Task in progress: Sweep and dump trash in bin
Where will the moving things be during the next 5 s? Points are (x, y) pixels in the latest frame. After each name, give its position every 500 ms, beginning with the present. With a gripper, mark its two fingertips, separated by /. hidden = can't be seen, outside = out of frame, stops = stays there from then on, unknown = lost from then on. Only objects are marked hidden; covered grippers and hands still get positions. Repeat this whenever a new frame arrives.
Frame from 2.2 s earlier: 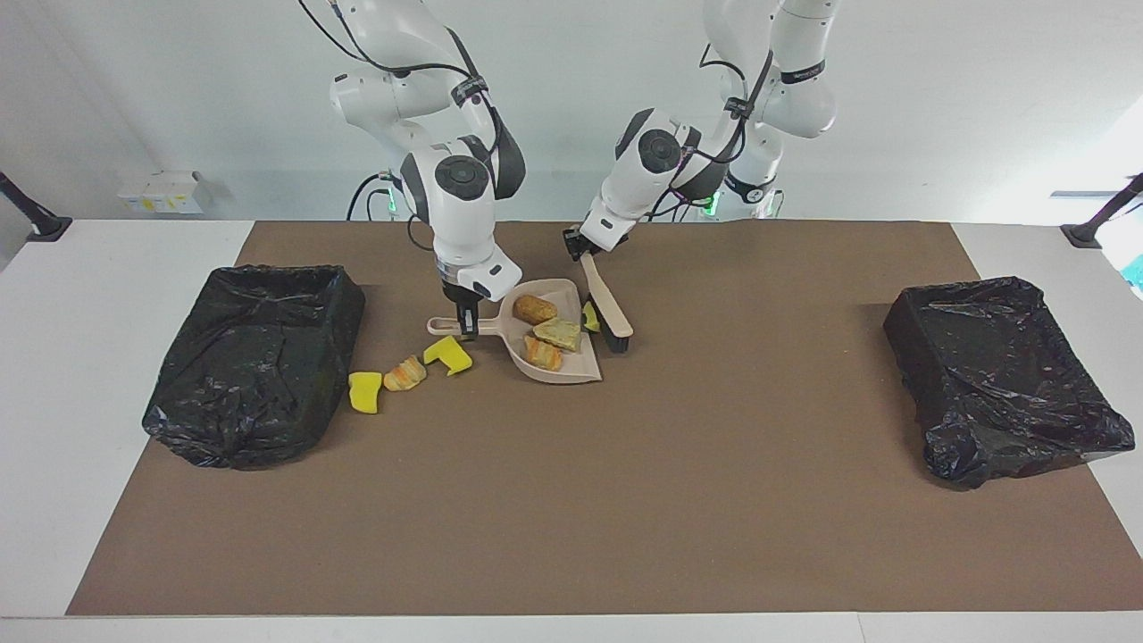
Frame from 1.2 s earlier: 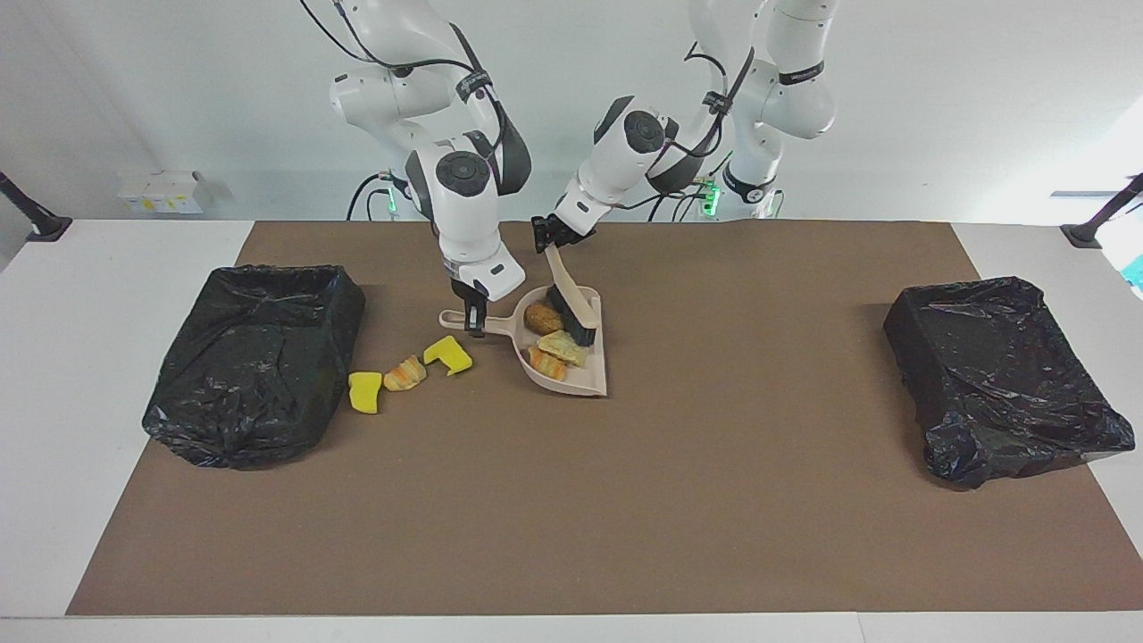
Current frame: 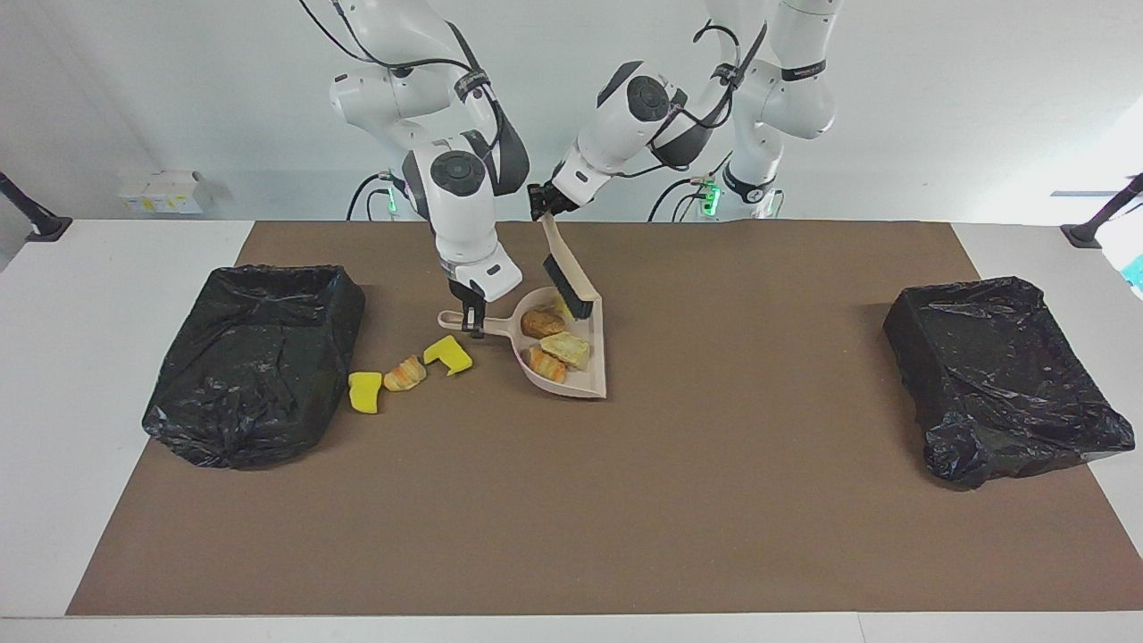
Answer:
beige dustpan: (545, 341) (539, 338) (534, 334) (497, 334) (446, 329) (337, 350) (246, 347) (199, 335) (188, 322) (163, 308) (156, 306)
beige hand brush with black bristles: (566, 266) (564, 249) (563, 233) (585, 230) (604, 232) (614, 234) stops
yellow sponge wedge: (563, 305) (561, 303) (559, 300) (520, 297) (471, 290) (367, 309) (283, 311) (242, 302) (253, 301) stops
brown bread roll: (543, 323) (539, 321) (534, 318) (495, 319) (444, 313) (334, 329) (246, 324) (204, 314) (265, 333) (290, 337) (289, 336)
pale pastry piece: (566, 348) (562, 346) (557, 343) (519, 343) (471, 338) (354, 362) (260, 364) (214, 355) (270, 373) (296, 380) (296, 380)
orange croissant: (546, 364) (541, 362) (536, 359) (499, 362) (450, 361) (326, 382) (224, 376) (177, 361) (229, 374) (247, 382) (245, 382)
robot's left gripper: (532, 219)/(543, 219) (535, 200)/(546, 198) (532, 185)/(542, 184) (560, 189)/(571, 188) (584, 196)/(594, 194) (591, 198)/(601, 197) (595, 200)/(606, 199) (586, 205)/(616, 202) (588, 239)/(626, 235) (626, 271)/(672, 269) (702, 251)/(755, 252)
robot's right gripper: (477, 336)/(479, 323) (474, 329)/(476, 315) (468, 330)/(470, 316) (428, 333)/(429, 318) (344, 339)/(346, 324) (244, 347)/(251, 331) (141, 325)/(152, 309) (80, 294)/(93, 278) (92, 278)/(104, 262) (63, 247)/(76, 231) (70, 245)/(82, 229)

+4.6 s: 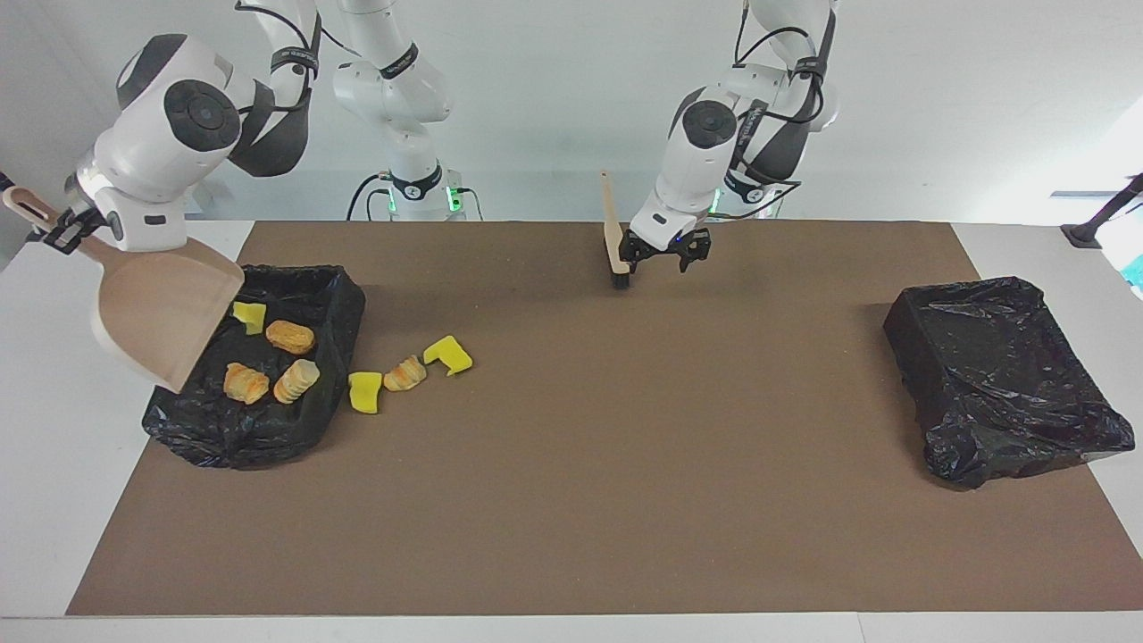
beige dustpan: (154, 304) (157, 307) (266, 315) (318, 328) (406, 369) (509, 404) (574, 410) (637, 423) stops
yellow sponge wedge: (248, 316) (254, 307) hidden hidden (271, 307) stops
robot's left gripper: (646, 272)/(694, 271) (723, 244)/(778, 244) (794, 241)/(853, 243) (823, 242)/(882, 243) (836, 243)/(896, 247) (854, 257)/(917, 260) (857, 256)/(920, 261) (858, 255)/(921, 260) (866, 256)/(929, 260) (870, 254)/(932, 257) (875, 250)/(937, 253)
robot's right gripper: (47, 237)/(61, 221) (87, 246)/(100, 230) (180, 269)/(191, 254) (277, 279)/(294, 268) (380, 298)/(398, 292) (507, 324)/(524, 321) (604, 344)/(620, 343) (619, 355)/(651, 354) (609, 330)/(659, 327) (604, 274)/(650, 270) (594, 226)/(637, 226)

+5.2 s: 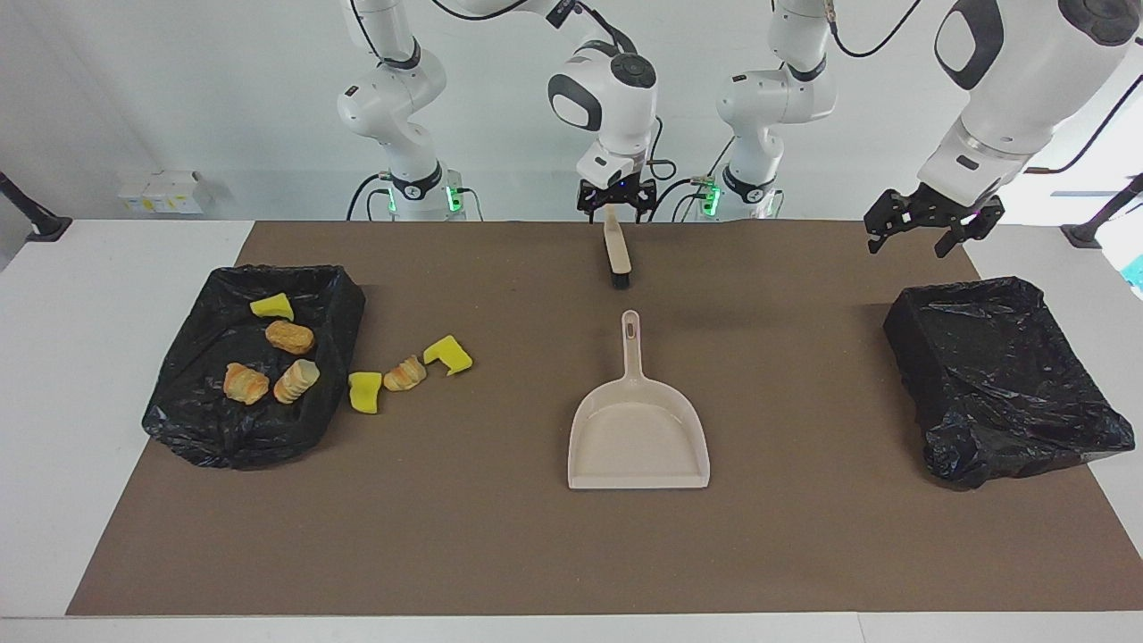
beige hand brush with black bristles: (616, 238) (616, 238) (616, 238) (617, 236) (595, 240) (528, 262) (450, 299) (360, 340) (378, 350) (416, 345) (443, 336)
yellow sponge chunk: (364, 391) (364, 391) (364, 391) (364, 391) (364, 391) (364, 391) (364, 391) (366, 391) (371, 393) (411, 388) (458, 382)
small striped croissant: (405, 373) (405, 373) (405, 373) (405, 373) (405, 373) (405, 373) (405, 373) (405, 373) (408, 373) (437, 362) (469, 350)
notched yellow sponge piece: (448, 354) (448, 354) (448, 354) (448, 354) (448, 354) (448, 354) (448, 354) (448, 354) (449, 353) (467, 346) (487, 332)
robot's left gripper: (880, 242)/(942, 245) (884, 233)/(947, 235) (880, 232)/(943, 234) (808, 261)/(868, 262) (719, 302)/(774, 305) (639, 337)/(689, 336) (610, 348)/(658, 347) (607, 350)/(652, 350) (626, 355)/(642, 356) (663, 358)/(679, 364) (730, 339)/(744, 349)
robot's right gripper: (591, 212)/(633, 212) (590, 200)/(629, 199) (594, 205)/(620, 204) (606, 204)/(617, 204) (593, 201)/(605, 202) (521, 222)/(533, 225) (426, 262)/(439, 266) (370, 288)/(383, 291) (382, 300)/(395, 302) (454, 284)/(467, 284) (437, 282)/(451, 284)

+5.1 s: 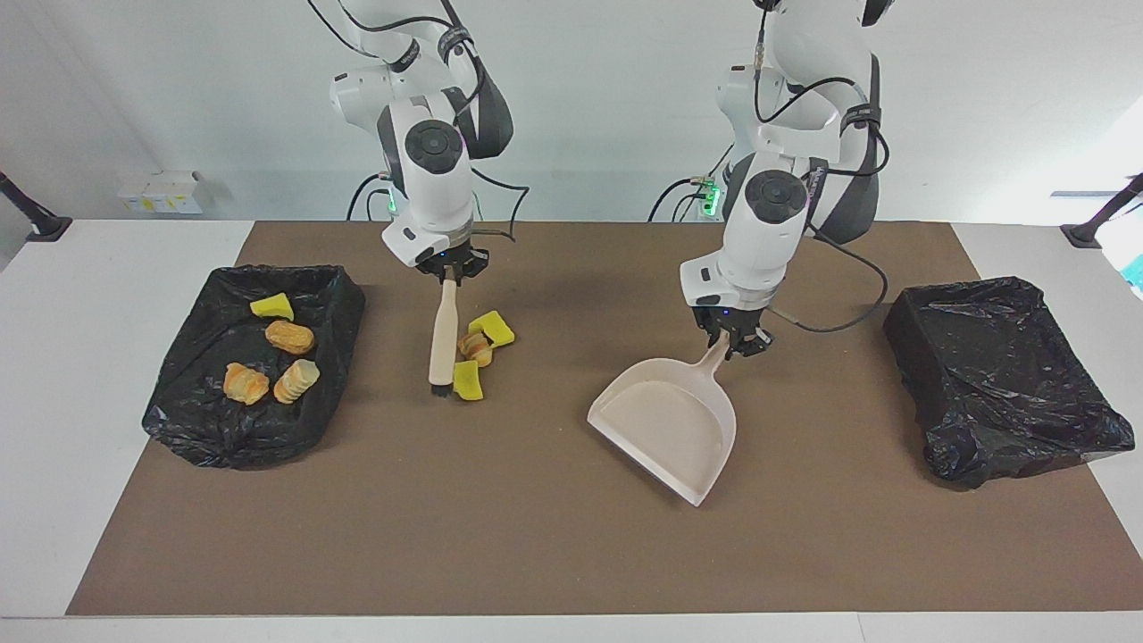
beige dustpan: (668, 420) (677, 386) (677, 348) (671, 350) (663, 348) (663, 348) (663, 348) (666, 349) (678, 356) (715, 366) (760, 359)
beige hand brush with black bristles: (445, 334) (437, 331) (441, 325) (463, 326) (497, 326) (544, 325) (588, 319) (628, 297) (599, 263) (604, 245) (610, 249)
yellow sponge chunk: (466, 380) (464, 380) (464, 380) (479, 383) (508, 386) (556, 385) (607, 381) (673, 371) (685, 377) (721, 389) (770, 385)
small striped croissant: (475, 348) (475, 348) (475, 348) (482, 349) (509, 350) (555, 350) (601, 346) (649, 334) (656, 338) (693, 348) (734, 339)
notched yellow sponge piece: (491, 329) (491, 329) (491, 329) (501, 330) (530, 336) (575, 335) (620, 333) (677, 339) (690, 345) (727, 356) (773, 348)
robot's left gripper: (736, 333)/(749, 345) (756, 318)/(766, 332) (745, 308)/(752, 322) (738, 316)/(744, 329) (729, 318)/(735, 331) (730, 319)/(736, 332) (732, 320)/(737, 333) (733, 321)/(738, 334) (750, 330)/(755, 343) (793, 343)/(798, 356) (846, 324)/(854, 339)
robot's right gripper: (436, 284)/(449, 286) (427, 282)/(439, 284) (446, 279)/(458, 280) (469, 278)/(481, 280) (500, 283)/(512, 284) (548, 280)/(560, 281) (602, 268)/(614, 267) (618, 250)/(630, 248) (580, 208)/(593, 206) (590, 204)/(603, 203) (601, 213)/(612, 213)

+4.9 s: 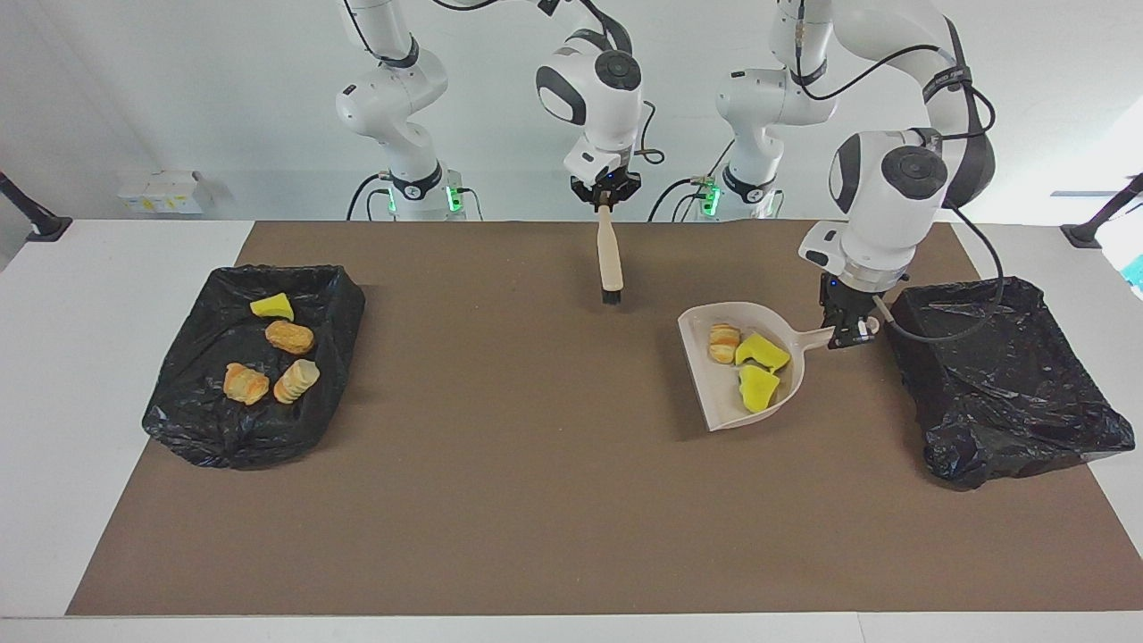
beige dustpan: (748, 363) (838, 334) (928, 329) (1011, 313) (1061, 318) (1073, 314) (1081, 311) (1101, 311) (1111, 314) (1114, 300) (1105, 305)
yellow sponge chunk: (757, 388) (849, 365) (949, 356) (1039, 338) (1085, 343) (1073, 341) (1071, 341) (1077, 347) (1073, 360) (1045, 386) (1045, 386)
small striped croissant: (723, 343) (806, 317) (889, 311) (970, 297) (1014, 307) (1010, 306) (995, 312) (936, 336) stops
notched yellow sponge piece: (761, 352) (851, 325) (940, 316) (1025, 301) (1074, 305) (1067, 303) (1062, 302) (1060, 311) (1050, 322) (1038, 345) (1032, 347)
robot's left gripper: (838, 327)/(846, 342) (922, 302)/(932, 317) (1002, 282)/(1017, 296) (1084, 260)/(1101, 273) outside outside outside outside outside outside outside
robot's right gripper: (598, 211)/(610, 211) (604, 222)/(617, 222) (589, 218)/(631, 220) (549, 200)/(598, 199) (467, 214)/(522, 202) (358, 228)/(419, 214) (268, 235)/(333, 223) (242, 223)/(308, 217) (247, 223)/(313, 221) (248, 221)/(314, 219) (240, 215)/(306, 214)

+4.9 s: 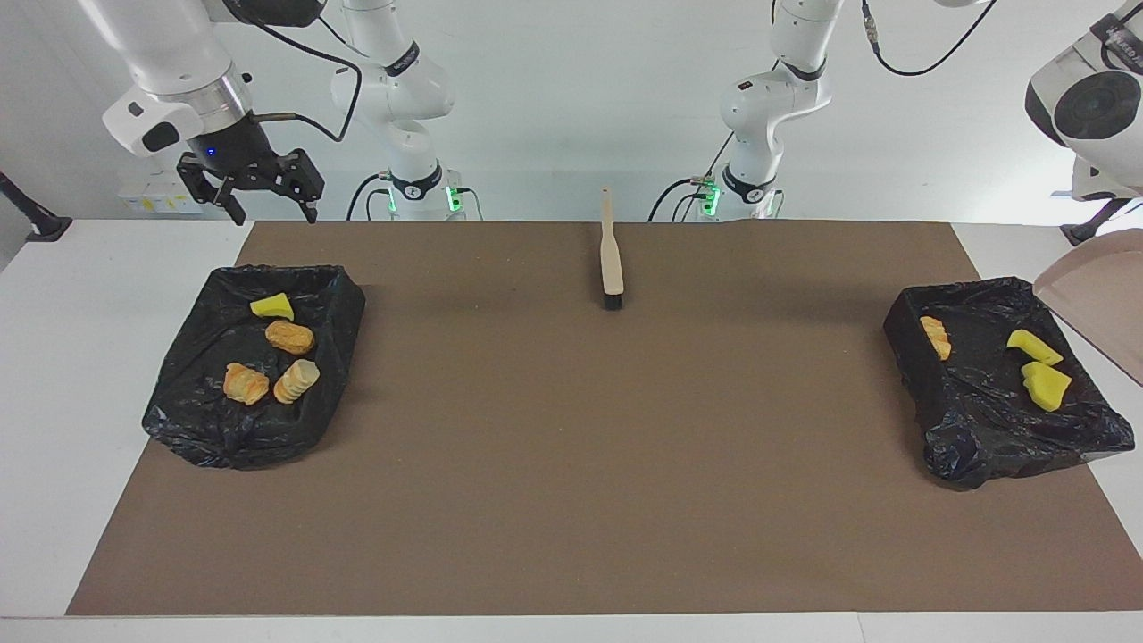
beige dustpan: (1122, 295) (1064, 332) (969, 365) (839, 397) (747, 405) (687, 415) (651, 421) (621, 422) stops
robot's left gripper: outside (1141, 245)/outside (1030, 286)/(1051, 296) (870, 314)/(889, 322) (752, 321)/(771, 325) (677, 338)/(694, 341) (634, 346)/(651, 347) (606, 351)/(622, 351) (611, 356)/(632, 356) (626, 363)/(669, 361) (678, 350)/(729, 345)

